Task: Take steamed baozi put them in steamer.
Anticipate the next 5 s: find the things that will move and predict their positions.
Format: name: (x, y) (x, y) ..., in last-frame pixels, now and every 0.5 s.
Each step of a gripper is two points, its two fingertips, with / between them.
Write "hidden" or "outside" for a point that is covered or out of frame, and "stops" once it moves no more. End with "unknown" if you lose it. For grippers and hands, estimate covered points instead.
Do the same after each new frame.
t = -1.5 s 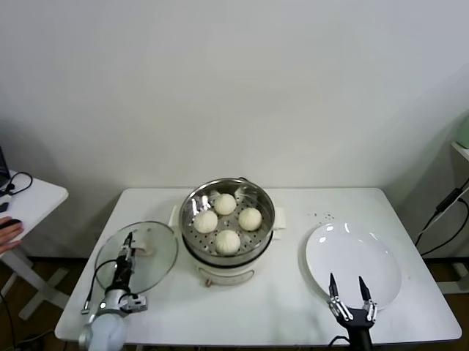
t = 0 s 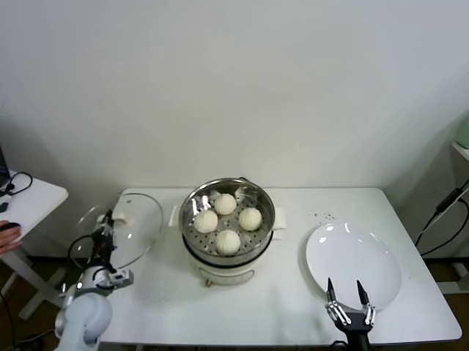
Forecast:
glass lid with white handle: (117, 233) (126, 219) (136, 205) (168, 205) (202, 205) (221, 211) (227, 215) stops
robot's left gripper: (109, 209)/(110, 211) (103, 189)/(105, 191) (124, 179)/(125, 181) (162, 174)/(163, 176) (195, 175)/(196, 177) (218, 181)/(218, 183) (225, 186)/(225, 188) stops

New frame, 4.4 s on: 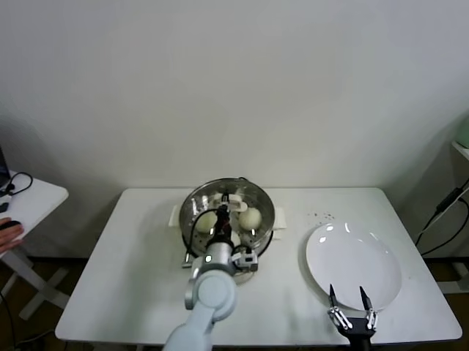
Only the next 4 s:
robot's left gripper: (226, 189)/(226, 191) (226, 189)/(226, 191) (224, 185)/(226, 196) (216, 181)/(221, 202) (210, 180)/(216, 202) (197, 183)/(207, 205) (162, 191)/(186, 209) (125, 222)/(158, 229) (117, 246)/(147, 246)

